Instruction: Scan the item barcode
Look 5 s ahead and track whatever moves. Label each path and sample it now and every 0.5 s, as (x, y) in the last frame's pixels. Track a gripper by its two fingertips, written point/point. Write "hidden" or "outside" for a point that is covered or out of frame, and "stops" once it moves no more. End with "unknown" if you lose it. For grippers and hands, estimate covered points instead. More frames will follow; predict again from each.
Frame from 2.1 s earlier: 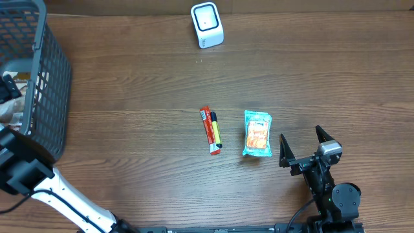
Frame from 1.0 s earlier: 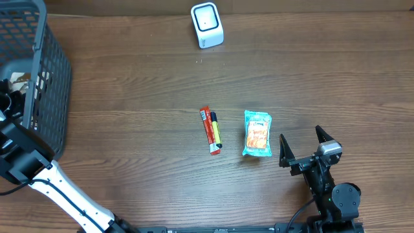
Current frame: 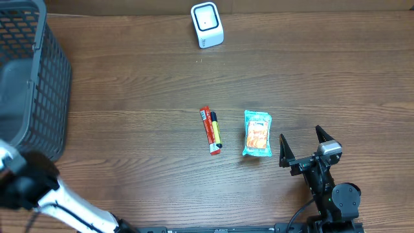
beige and brown snack pouch: hidden (21, 41) (146, 44) (167, 82) (188, 120) (190, 125) (192, 129) (188, 129) (184, 130) stops
robot's left gripper: outside (29, 62)/(42, 54) (145, 72)/(157, 69) (186, 107)/(196, 104) (179, 140)/(189, 135) (183, 146)/(204, 138) (188, 131)/(203, 126) (190, 141)/(194, 140) (187, 148)/(187, 148) (193, 119)/(195, 118) (138, 117)/(143, 116)

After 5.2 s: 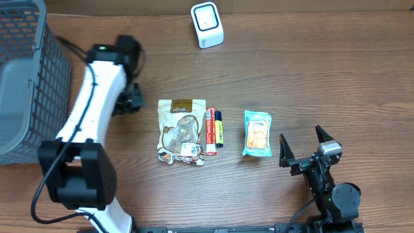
robot's left gripper: (116, 117)/(128, 114) (90, 119)/(122, 109) stops
robot's right gripper: (281, 136)/(315, 127) (281, 136)/(315, 127) (281, 136)/(315, 127) (281, 136)/(315, 127) (281, 136)/(315, 127) (281, 136)/(315, 127) (281, 136)/(315, 127) (282, 136)/(316, 126) (297, 135)/(336, 124) (309, 121)/(353, 111) (280, 112)/(313, 107)

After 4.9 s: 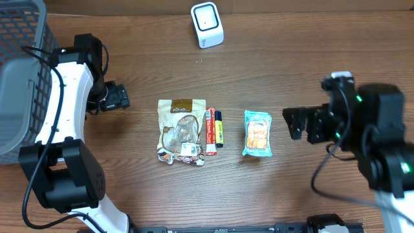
orange tissue pack: (257, 135) (257, 135) (257, 135) (257, 135) (257, 136) (257, 137) (257, 137) (257, 137) (250, 128) (234, 107) (222, 94)
robot's right gripper: (284, 114)/(319, 107) (266, 115)/(292, 113) (268, 126)/(281, 126) (259, 134)/(271, 134) (259, 137)/(268, 137) (261, 139)/(272, 140) (257, 144)/(268, 144) (257, 139)/(267, 139) (258, 142)/(259, 142) (237, 113)/(237, 113) (227, 98)/(227, 98)

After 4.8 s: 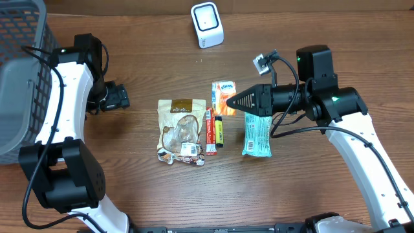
orange tissue pack: (224, 98) (220, 89) (222, 93) (222, 93) (222, 92) (224, 90) (243, 80) (257, 14) (259, 28) (263, 34) (264, 34)
robot's right gripper: (229, 103)/(229, 103) (226, 94)/(226, 94) (229, 100)/(229, 100) (229, 100)/(229, 100) (229, 99)/(229, 99) (229, 98)/(229, 98) (251, 98)/(251, 98) (272, 9)/(272, 9) outside (253, 20)/(266, 20) (287, 38)/(301, 45)

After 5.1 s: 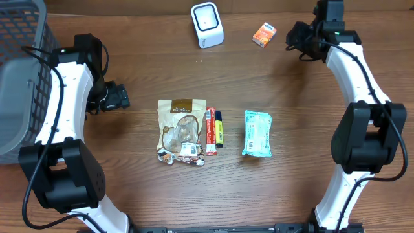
orange tissue pack: (264, 34) (268, 39) (272, 43) (275, 46) (276, 48) (276, 48) hidden hidden (279, 49) (279, 49) (285, 65)
robot's right gripper: (288, 36)/(302, 43) (271, 28)/(271, 28) (266, 41)/(266, 41) (306, 75)/(306, 75) (299, 50)/(311, 57) (264, 30)/(289, 34) (270, 55)/(287, 59) (286, 80)/(301, 83) (276, 48)/(303, 50) (273, 50)/(289, 51) (284, 67)/(293, 68)

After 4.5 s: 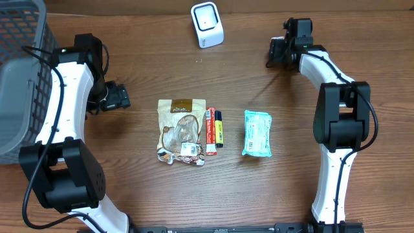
orange tissue pack: (279, 49) (285, 65) (292, 82) (295, 96) (292, 105) (291, 109) hidden hidden hidden (291, 109) (291, 109)
teal wipes packet: (257, 133) (257, 133) (257, 133) (257, 133) (257, 133) (257, 133) (256, 134) (254, 134) (252, 121) (255, 99) (264, 99)
robot's right gripper: (273, 50)/(289, 51) (284, 67)/(293, 68) (291, 92)/(300, 94) (284, 98)/(306, 102) (279, 88)/(304, 92) (276, 107)/(301, 111) (261, 127)/(279, 129) (263, 128)/(265, 128) (257, 115)/(257, 115) (268, 91)/(268, 91) (274, 97)/(274, 97)

